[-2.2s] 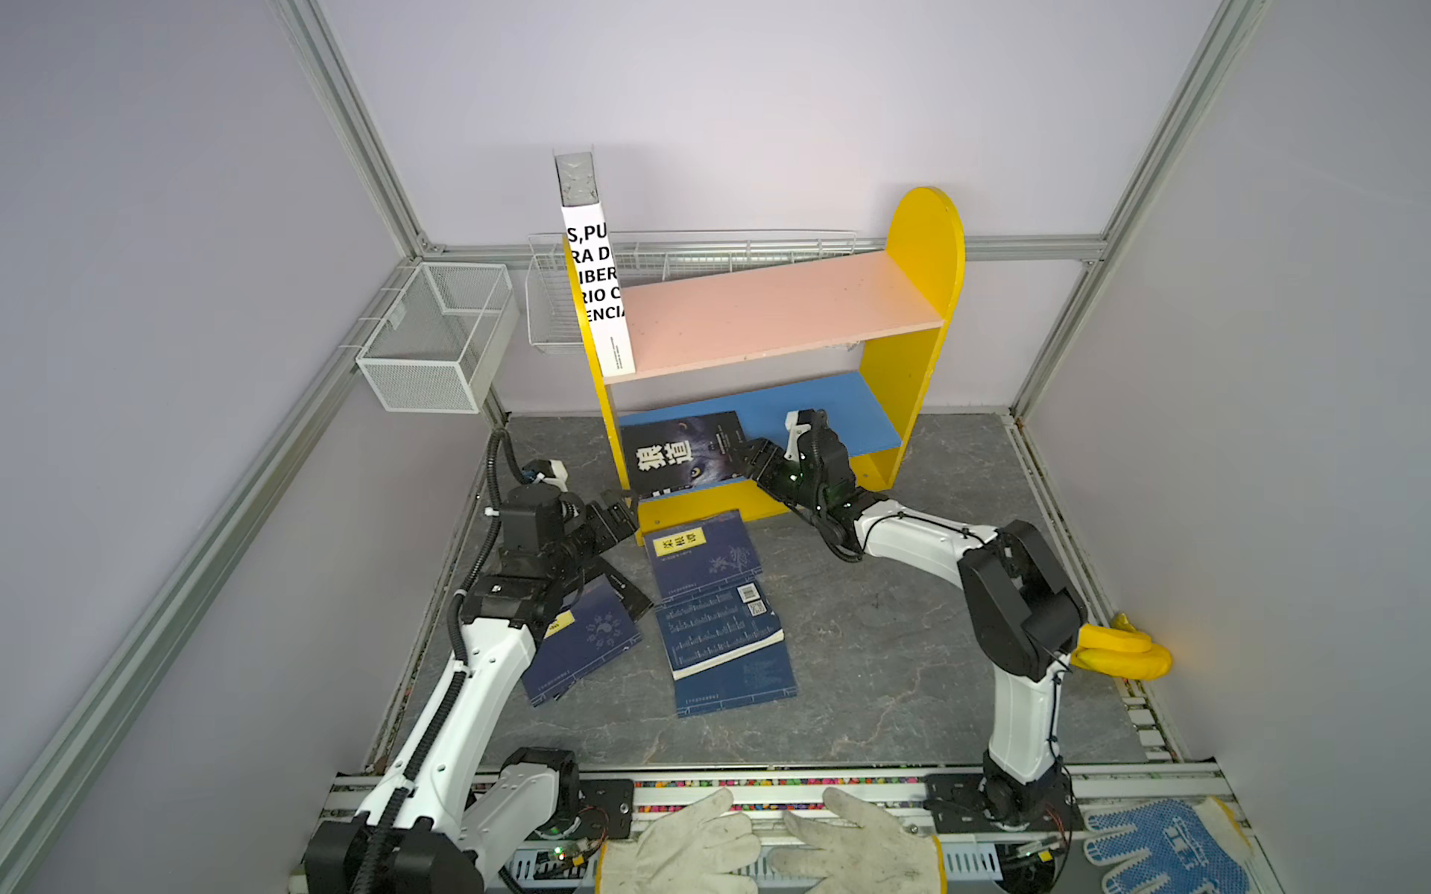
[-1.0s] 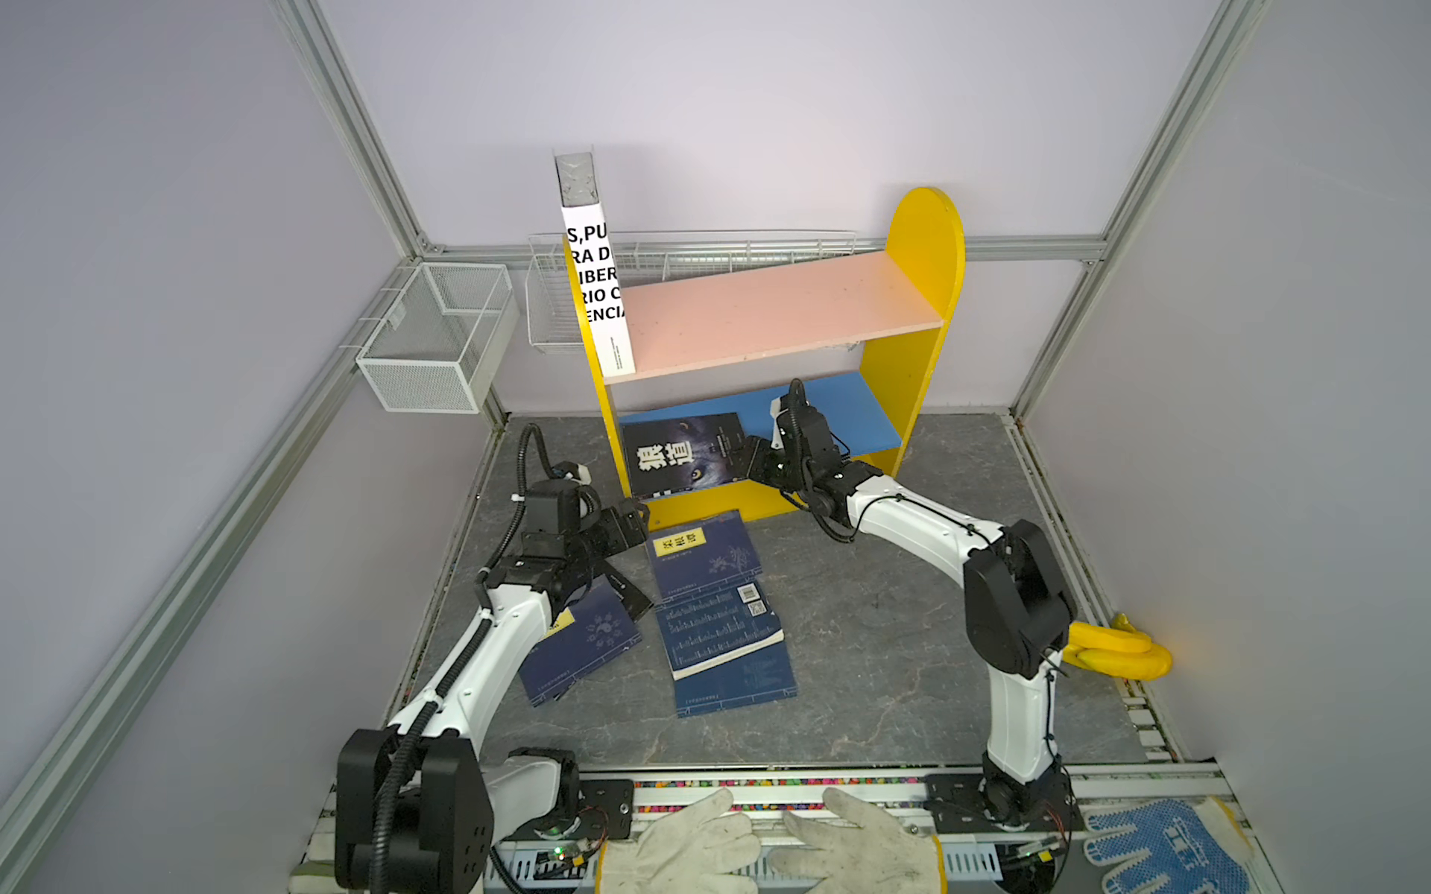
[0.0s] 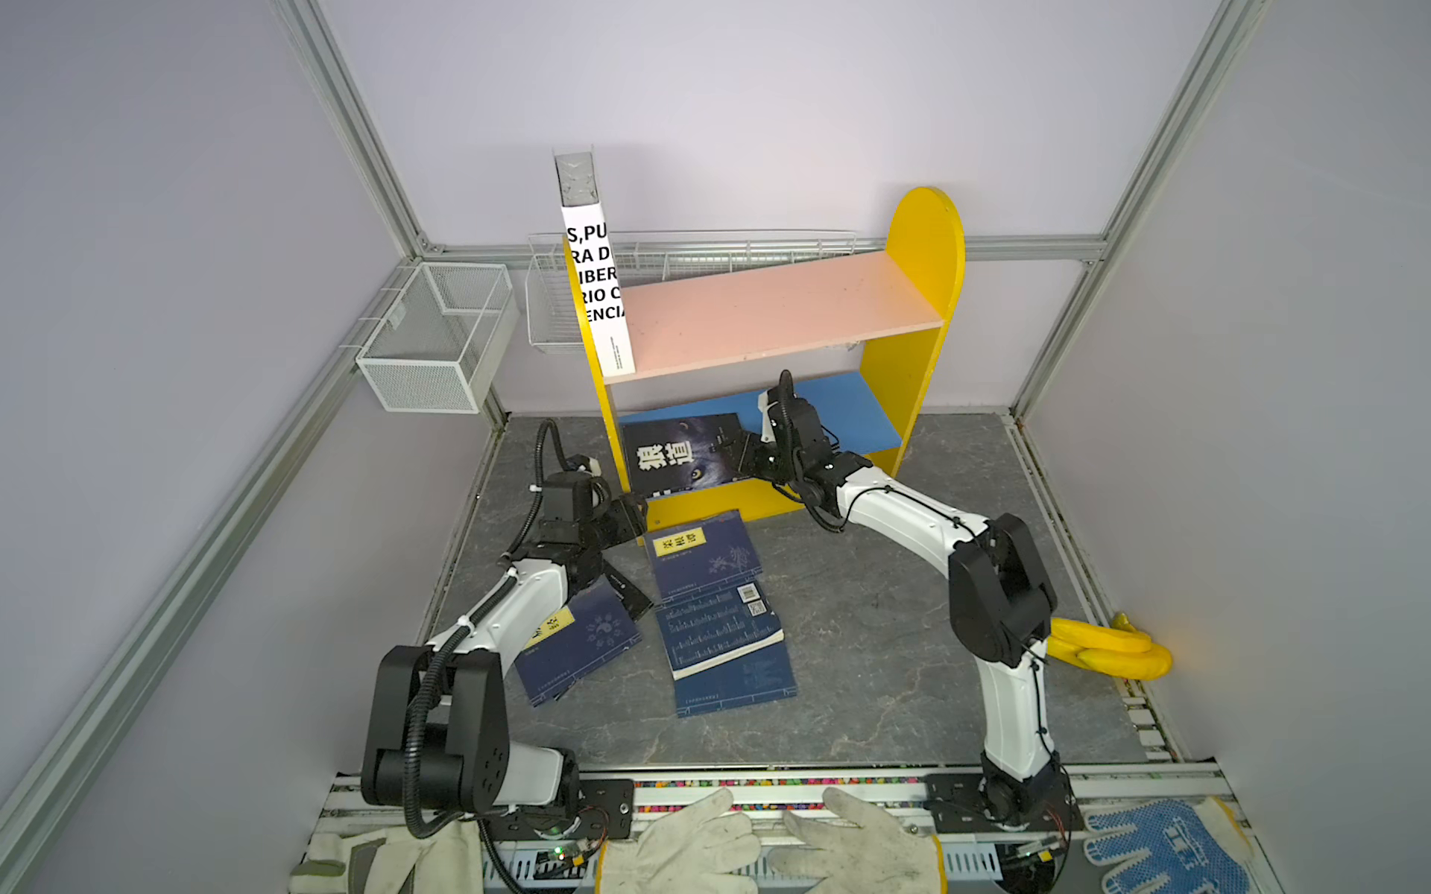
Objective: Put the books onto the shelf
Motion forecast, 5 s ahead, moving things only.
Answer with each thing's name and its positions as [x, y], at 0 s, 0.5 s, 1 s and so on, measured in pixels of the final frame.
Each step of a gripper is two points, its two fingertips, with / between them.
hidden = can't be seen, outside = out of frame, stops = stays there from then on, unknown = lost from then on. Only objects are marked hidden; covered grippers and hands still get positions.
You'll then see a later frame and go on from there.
robot's left gripper: [613, 516]/[645, 505] [613, 514]/[643, 502] [605, 522]/[644, 507] [605, 529]/[644, 515] [601, 535]/[641, 520] [602, 534]/[642, 519] [602, 535]/[642, 520] [599, 535]/[641, 519] [623, 586]/[663, 567] [637, 663]/[672, 636] [665, 636]/[691, 609]
robot's right gripper: [721, 446]/[742, 452] [718, 444]/[739, 449] [729, 444]/[755, 449] [720, 441]/[741, 445] [715, 437]/[738, 442] [736, 450]/[755, 454] [732, 444]/[745, 447] [730, 445]/[750, 447] [772, 459]/[806, 459] [760, 584]/[793, 583] [749, 609]/[772, 608]

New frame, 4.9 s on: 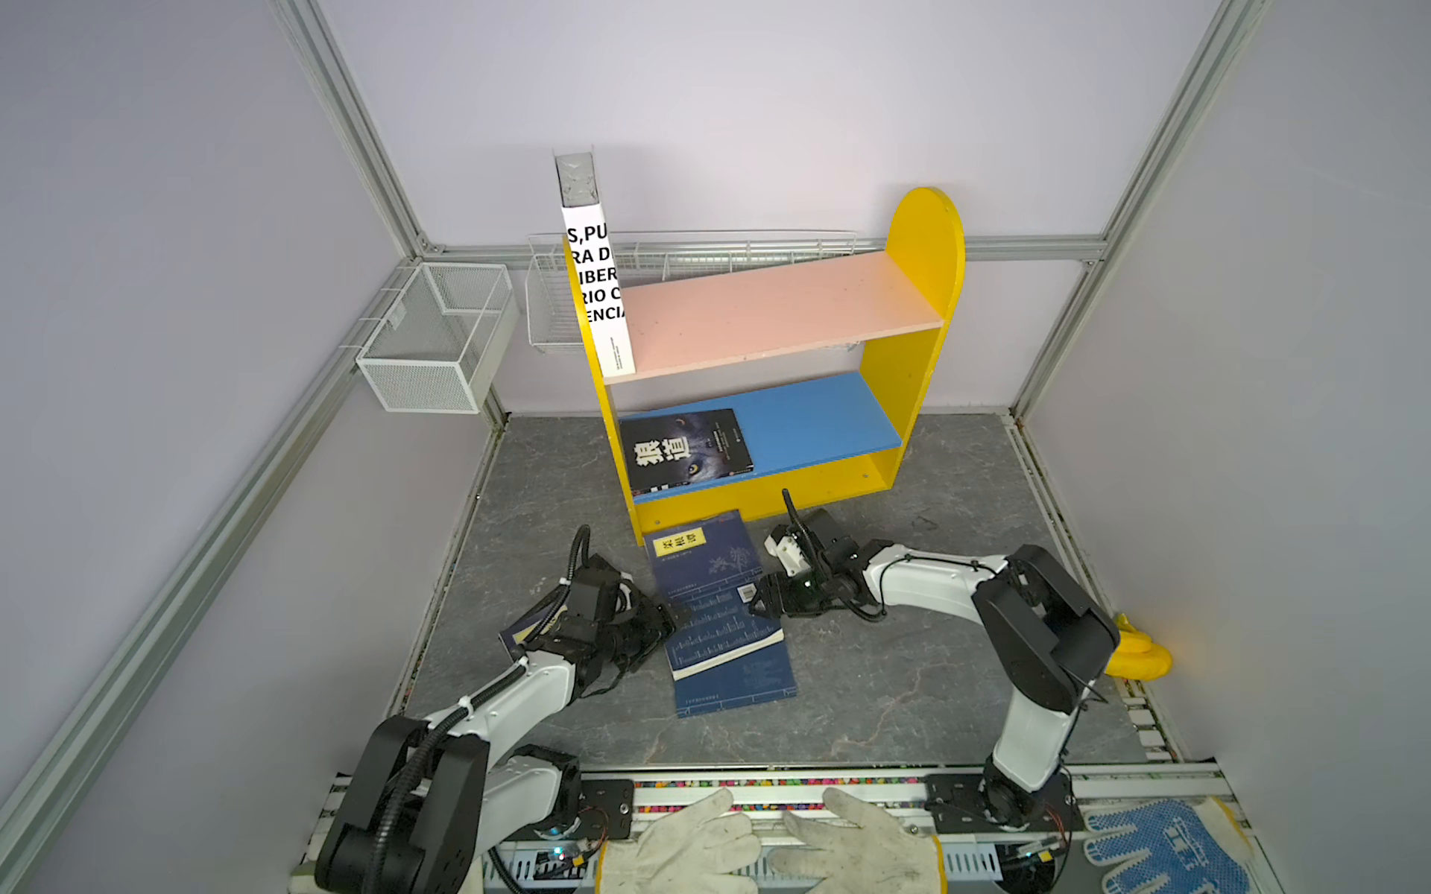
blue book with long yellow label: [718, 626] [722, 617] [724, 603] [738, 586] [750, 575] [761, 577] [773, 580] [786, 568] [796, 526] [804, 452] [785, 427]
robot's left gripper: [662, 641]/[690, 614] [668, 614]/[686, 595] [676, 592]/[684, 584] [681, 560]/[685, 559] [723, 556]/[727, 559] [754, 570]/[759, 574] [784, 581]/[788, 586] [784, 575]/[808, 608] [687, 530]/[747, 544] [731, 545]/[769, 529] [751, 508]/[772, 484]
robot's right gripper: [750, 610]/[776, 609] [749, 605]/[769, 604] [747, 601]/[767, 601] [766, 537]/[794, 546] [778, 525]/[800, 551] [785, 539]/[803, 572] [786, 550]/[798, 574] [793, 555]/[794, 559] [820, 505]/[822, 508] [835, 436]/[836, 440] [813, 420]/[812, 424]

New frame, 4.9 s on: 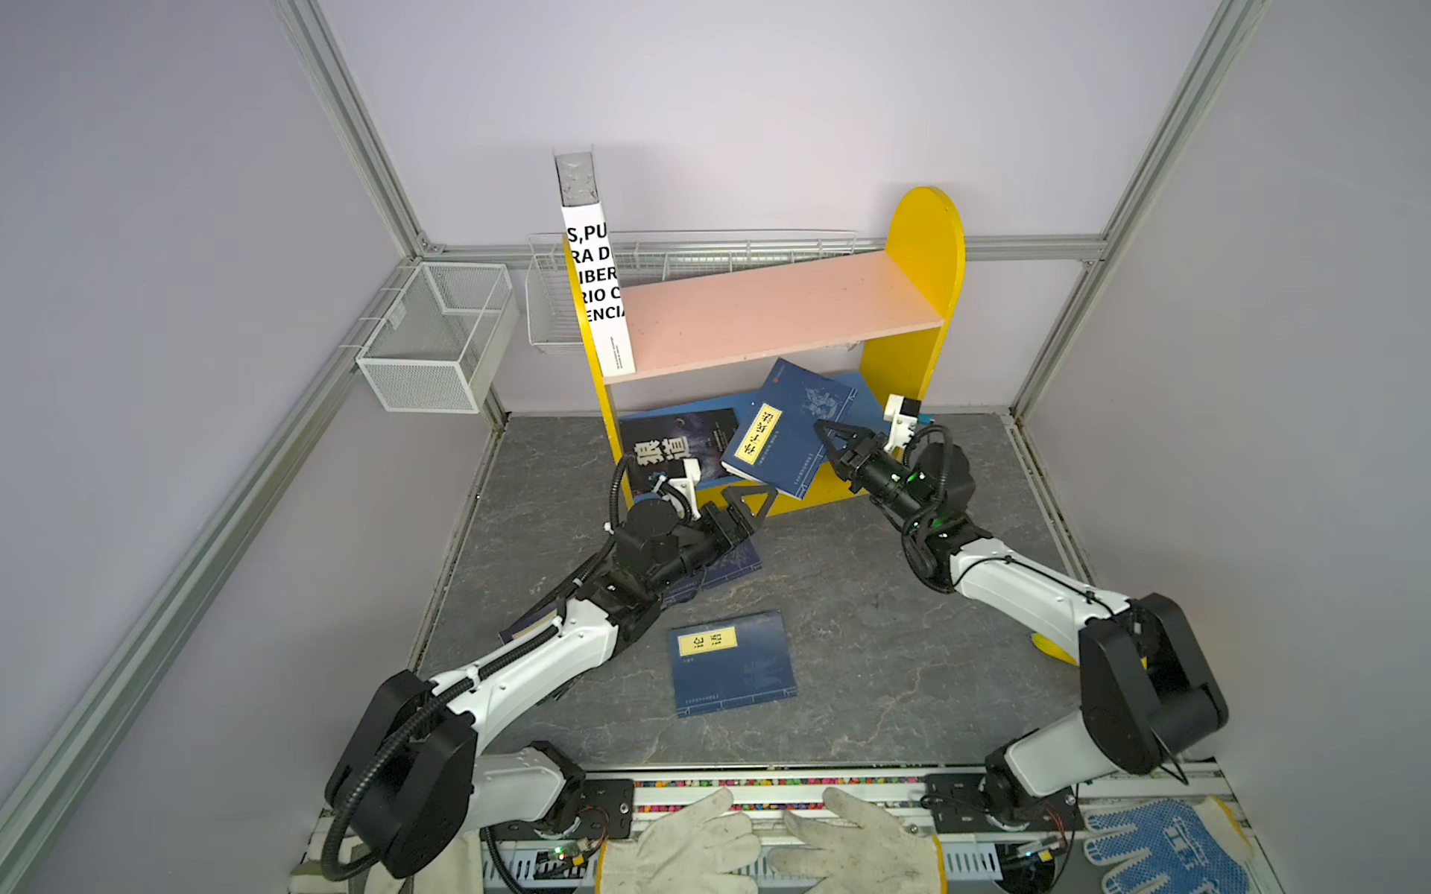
blue book with long yellow label: [789, 427] [769, 427] [738, 432] [731, 455] [737, 469] [745, 481] [736, 456] [705, 434] [682, 431] stops
robot's left gripper: [749, 515]/[774, 491] [758, 470]/[764, 458] [739, 459]/[740, 456] [710, 482]/[712, 480] [717, 501]/[718, 499] [718, 499]/[719, 497] [624, 472]/[656, 460] [579, 509]/[629, 487] [578, 509]/[629, 487] [584, 505]/[634, 483] [586, 500]/[633, 475]
robot's right gripper: [816, 422]/[816, 426] [799, 422]/[798, 425] [783, 432]/[784, 446] [785, 463]/[796, 480] [785, 478]/[789, 484] [791, 479]/[792, 480] [780, 457]/[781, 458] [744, 437]/[746, 438] [717, 432]/[719, 433] stops

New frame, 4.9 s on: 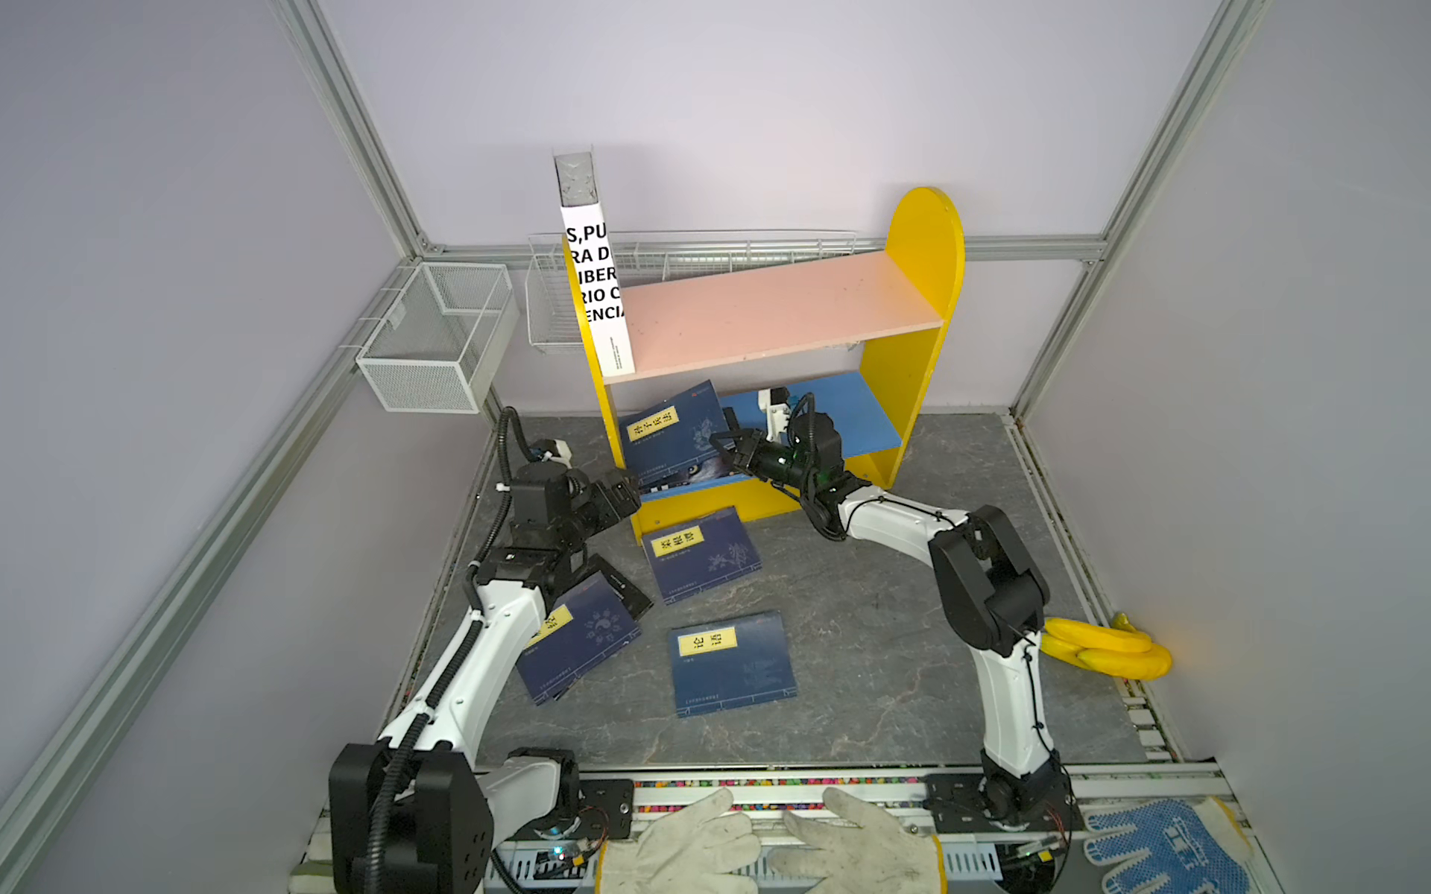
robot's left gripper: [587, 501]/[634, 476] [590, 497]/[635, 471] [595, 495]/[639, 468] [603, 500]/[646, 471] [602, 502]/[644, 472] [602, 503]/[644, 473] [602, 504]/[644, 473] [601, 505]/[643, 474] [598, 497]/[641, 466] [611, 510]/[658, 490] [648, 624]/[691, 606]
robot's right gripper: [709, 438]/[712, 439] [710, 440]/[712, 441] [712, 443]/[714, 445] [712, 448]/[714, 450] [705, 455]/[719, 459] [719, 456]/[739, 459] [726, 457]/[736, 458] [724, 455]/[735, 455] [716, 452]/[737, 453] [742, 453]/[776, 449] [772, 566]/[805, 563]

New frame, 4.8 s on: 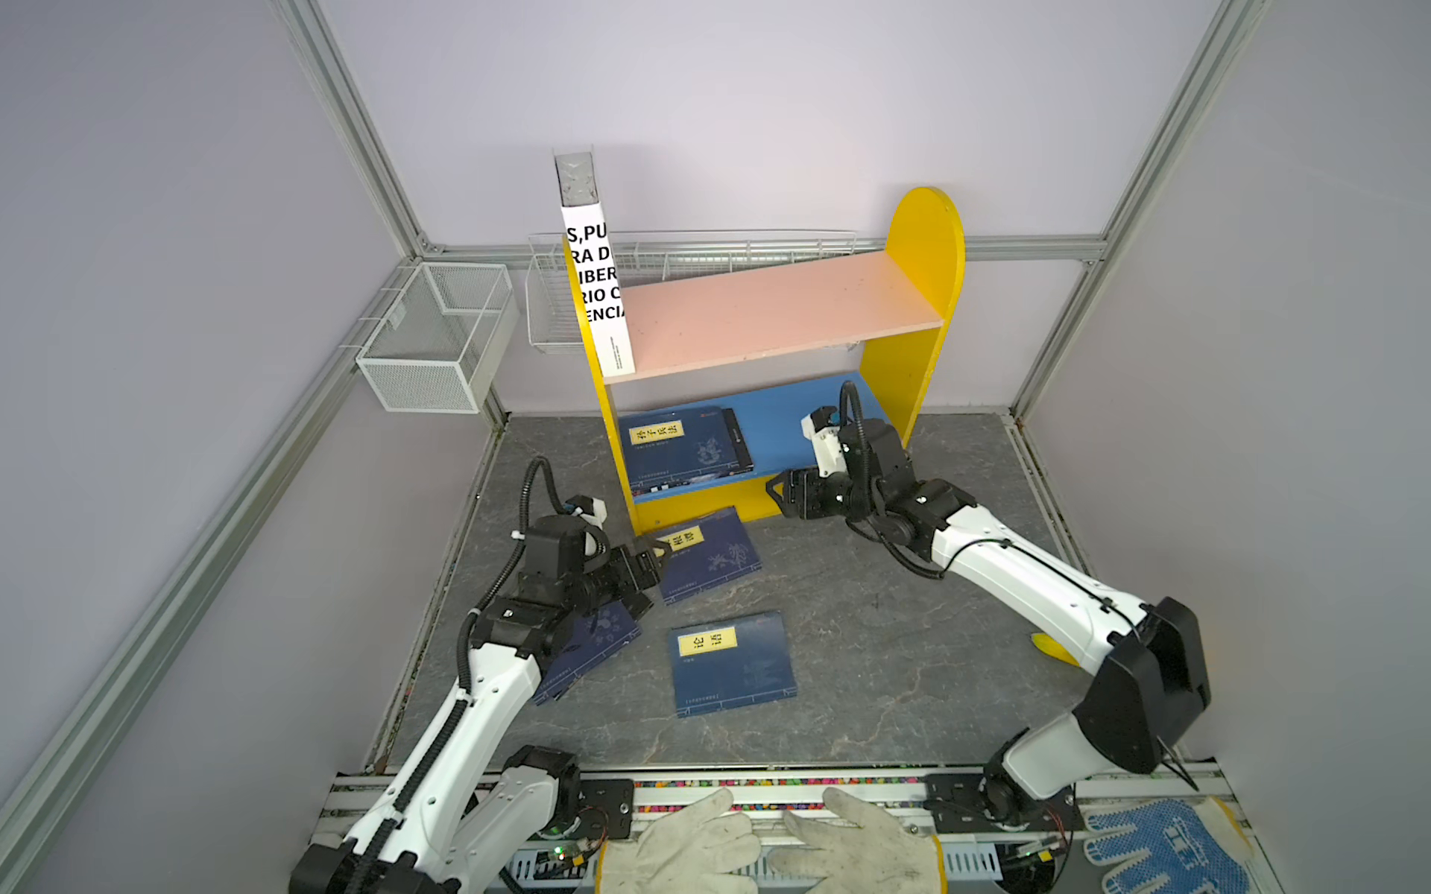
blue book with two-character yellow label: [729, 664] [729, 664] [728, 661] [724, 653] [726, 657] [727, 634] [728, 610] [728, 608] [728, 618] [735, 580] [740, 547]
robot's left gripper: [623, 568]/[668, 549] [656, 669]/[696, 647] [668, 657]/[703, 636] [689, 631]/[711, 617] [681, 641]/[703, 632] [687, 623]/[690, 622] [697, 587]/[699, 586] [698, 585]/[700, 584] [688, 620]/[690, 618] [665, 629]/[698, 608] [683, 605]/[718, 582]
robot's right gripper: [767, 487]/[802, 482] [773, 614]/[806, 611] [772, 643]/[794, 640] [765, 638]/[779, 636] [763, 637]/[777, 635] [754, 615]/[785, 615] [768, 619]/[795, 628] [759, 610]/[779, 627] [761, 610]/[771, 622] [767, 605]/[770, 608] [788, 531]/[790, 533]

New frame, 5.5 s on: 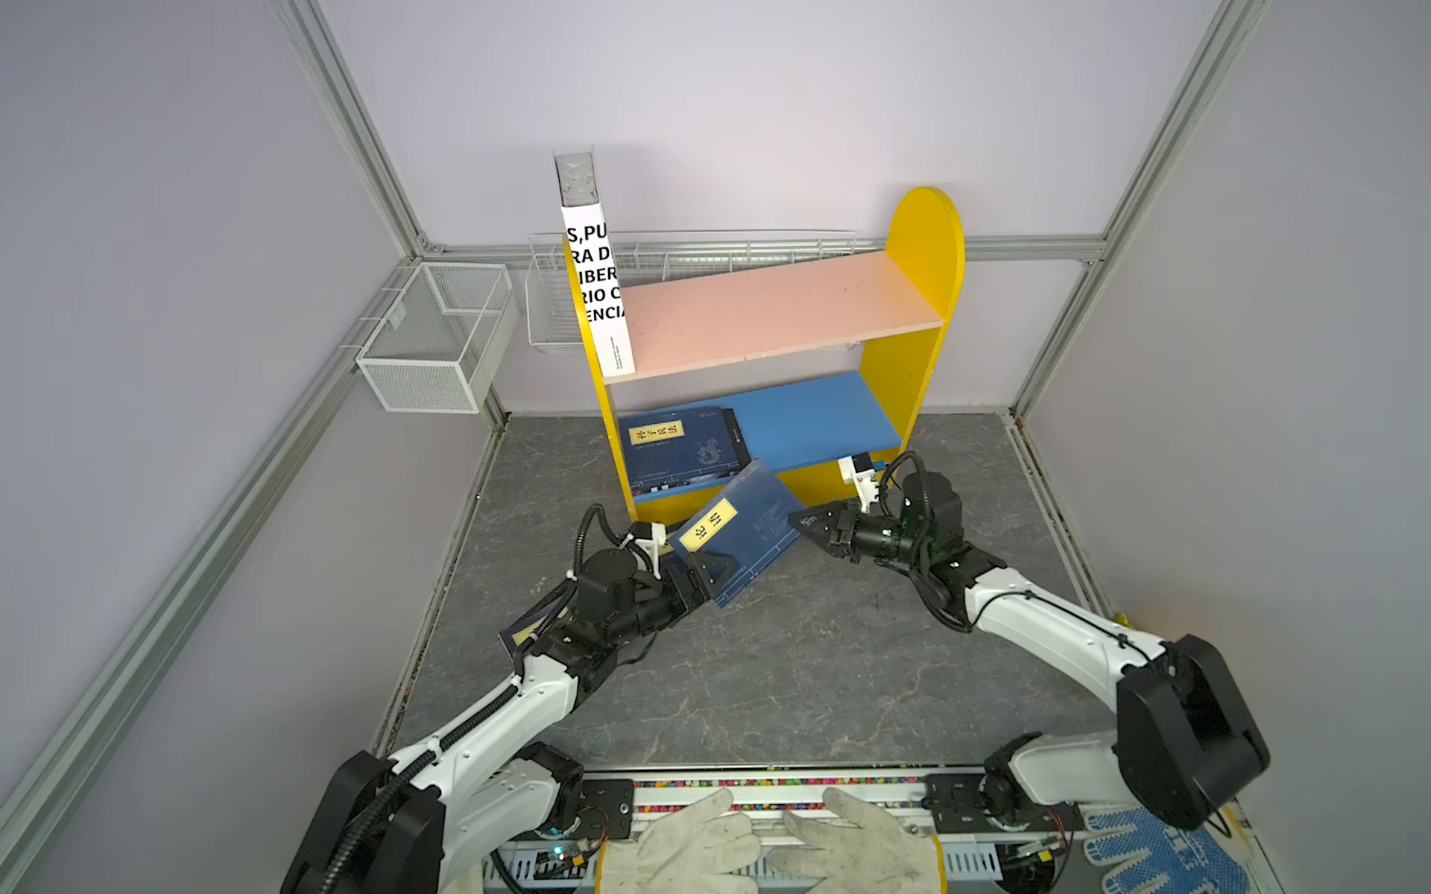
blue book with two-character yellow label: [740, 532] [744, 518] [746, 509] [745, 508] [733, 484] [719, 443] [698, 430] [681, 433] stops
robot's left gripper: [704, 587]/[733, 564] [722, 554]/[733, 542] [719, 530]/[721, 528] [722, 523]/[724, 522] [710, 508]/[712, 507] [608, 485]/[637, 468] [593, 517]/[631, 495] [588, 524]/[628, 501] [588, 528]/[627, 504] [585, 528]/[624, 501] [603, 499]/[643, 474]
robot's right gripper: [788, 518]/[790, 521] [792, 507]/[794, 510] [801, 497]/[808, 507] [799, 506]/[804, 514] [791, 492]/[791, 494] [766, 437]/[767, 438] [741, 428]/[742, 429] [725, 429]/[726, 430] [717, 431]/[719, 433] stops

